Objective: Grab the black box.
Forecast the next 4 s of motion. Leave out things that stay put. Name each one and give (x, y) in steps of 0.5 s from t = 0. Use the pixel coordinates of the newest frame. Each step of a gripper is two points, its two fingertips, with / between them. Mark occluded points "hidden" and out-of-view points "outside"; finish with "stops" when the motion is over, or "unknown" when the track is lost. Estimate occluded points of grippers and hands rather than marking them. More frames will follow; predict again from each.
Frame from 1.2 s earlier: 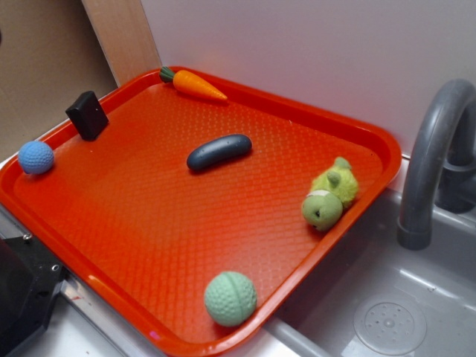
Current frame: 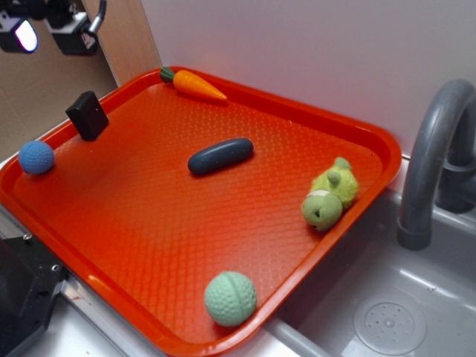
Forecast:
black box: (88, 116) (88, 116) (88, 116) (88, 116) (88, 116) (88, 116) (89, 116) (73, 98) (45, 65)
robot's right gripper: (34, 46)/(83, 47) (25, 76)/(71, 80) (22, 84)/(67, 91) (22, 84)/(67, 91) (48, 103)/(91, 107) (57, 106)/(99, 110) (73, 117)/(106, 120) (74, 119)/(102, 122) (45, 56)/(75, 63)

